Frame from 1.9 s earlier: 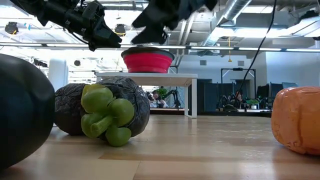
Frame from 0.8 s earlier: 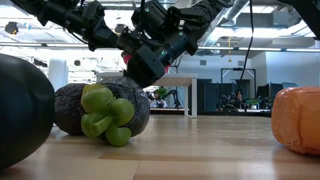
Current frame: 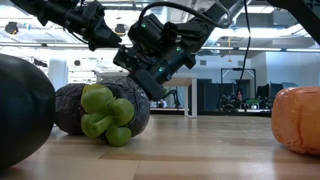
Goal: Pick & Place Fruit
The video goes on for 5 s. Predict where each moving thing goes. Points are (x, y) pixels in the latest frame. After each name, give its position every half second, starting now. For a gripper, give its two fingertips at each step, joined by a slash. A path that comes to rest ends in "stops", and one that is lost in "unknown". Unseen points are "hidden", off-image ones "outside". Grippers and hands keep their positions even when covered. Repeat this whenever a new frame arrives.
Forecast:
red apple: hidden hidden (107, 82) (155, 66) (150, 17) (142, 15) hidden hidden hidden hidden hidden
robot's right gripper: (106, 118)/(106, 115) (102, 113)/(105, 113) (98, 88)/(102, 94) (148, 67)/(147, 81) (141, 2)/(141, 21) (125, 2)/(130, 14) (140, 33)/(147, 39) (145, 59)/(153, 63) stops

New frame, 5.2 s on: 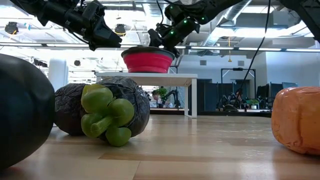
oblong orange fruit: (303, 120) (303, 120) (303, 120) (303, 120) (303, 120) (302, 117) (232, 105) (161, 57) (124, 25) (133, 41) (137, 50)
robot's left gripper: (120, 46)/(121, 41) (120, 46)/(120, 42) (120, 46)/(120, 42) (120, 46)/(120, 42) (120, 46)/(121, 41) (120, 46)/(120, 42) (120, 46)/(120, 42) (106, 49)/(104, 44) (103, 62)/(102, 57) (104, 62)/(103, 56) (104, 60)/(103, 54)
robot's right gripper: (144, 55)/(153, 61) (143, 32)/(152, 35) (165, 30)/(167, 35) outside/(202, 21) outside/(257, 76) outside/(274, 131) (266, 121)/(229, 120) (118, 57)/(121, 61) (118, 20)/(124, 24) (133, 39)/(139, 42) (131, 50)/(137, 52)

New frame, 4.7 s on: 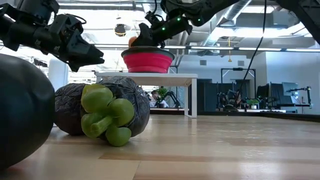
robot's left gripper: (104, 61)/(103, 55) (104, 59)/(104, 54) (104, 59)/(104, 54) (104, 60)/(103, 54) (103, 58)/(101, 52) (94, 48)/(87, 42) (66, 54)/(55, 43) (67, 96)/(65, 80) (54, 126)/(51, 120) (56, 124)/(56, 124) (74, 84)/(74, 84)
robot's right gripper: (131, 45)/(137, 48) (131, 50)/(137, 52) (131, 51)/(137, 54) (128, 49)/(136, 53) (131, 10)/(139, 15) (145, 28)/(152, 40) (130, 65)/(143, 77) (131, 73)/(146, 82) (138, 77)/(153, 83) stops

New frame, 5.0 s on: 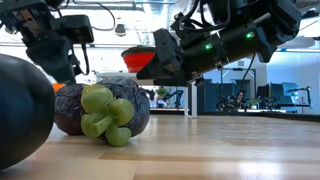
tangerine with leaves: (58, 94) (119, 42) (152, 42) hidden hidden hidden hidden hidden hidden hidden hidden
robot's left gripper: (74, 84)/(74, 84) (122, 33)/(122, 33) (149, 31)/(149, 31) (152, 45)/(153, 45) (151, 28)/(154, 29) (123, 10)/(123, 9) (100, 65)/(99, 63) (99, 69)/(98, 66) (101, 66)/(100, 63) (101, 68)/(100, 65) (101, 68)/(100, 65)
robot's right gripper: (138, 78)/(153, 84) (139, 81)/(154, 86) (137, 76)/(152, 84) (136, 74)/(152, 84) (137, 75)/(152, 85) (115, 61)/(124, 78) (111, 61)/(110, 68) (121, 69)/(105, 59) (101, 108)/(80, 91) (103, 121)/(84, 106) (109, 122)/(100, 114)

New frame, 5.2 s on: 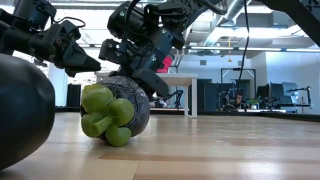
red pomegranate: hidden hidden (111, 66) (107, 62) (106, 64) (99, 54) (87, 36) (84, 26) (90, 24) (94, 26) (116, 26)
robot's left gripper: (101, 68)/(100, 65) (100, 68)/(100, 64) (100, 73)/(102, 57) (107, 72)/(110, 56) (110, 67)/(111, 58) (107, 61)/(104, 51) (99, 43)/(88, 30) (95, 28)/(82, 13) (102, 29)/(91, 15) (105, 30)/(95, 16) (109, 31)/(94, 10)
robot's right gripper: (111, 123)/(103, 115) (116, 97)/(115, 93) (106, 73)/(111, 67) (102, 69)/(108, 63) (101, 72)/(110, 64) (129, 98)/(134, 86) (124, 40)/(133, 41) (90, 23)/(94, 14) (87, 20)/(92, 11) (91, 22)/(94, 17) (96, 39)/(98, 36)

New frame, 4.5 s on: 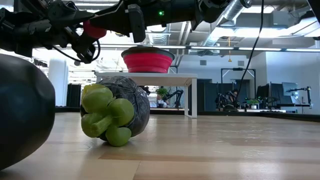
red pomegranate: (94, 26) (116, 26) (137, 25) (155, 27) (160, 45) hidden hidden hidden hidden hidden hidden
mangosteen with green cap: (115, 111) (115, 111) (115, 111) (115, 111) (115, 111) (115, 111) (115, 111) (115, 111) (114, 111) (109, 111) (104, 111)
robot's left gripper: (105, 30)/(95, 16) (109, 31)/(94, 10) (113, 48)/(103, 30) (113, 48)/(103, 31) (112, 49)/(103, 32) (112, 49)/(103, 32) (111, 47)/(100, 29) (110, 45)/(98, 27) (112, 48)/(102, 30) stops
robot's right gripper: (91, 22)/(94, 17) (96, 39)/(98, 36) (130, 39)/(131, 38) (149, 21)/(153, 22) (156, 47)/(161, 48) (157, 49)/(165, 51) (161, 36)/(166, 36) (155, 61)/(156, 61) (157, 46)/(137, 54) (152, 98)/(100, 78) (150, 119)/(96, 91)

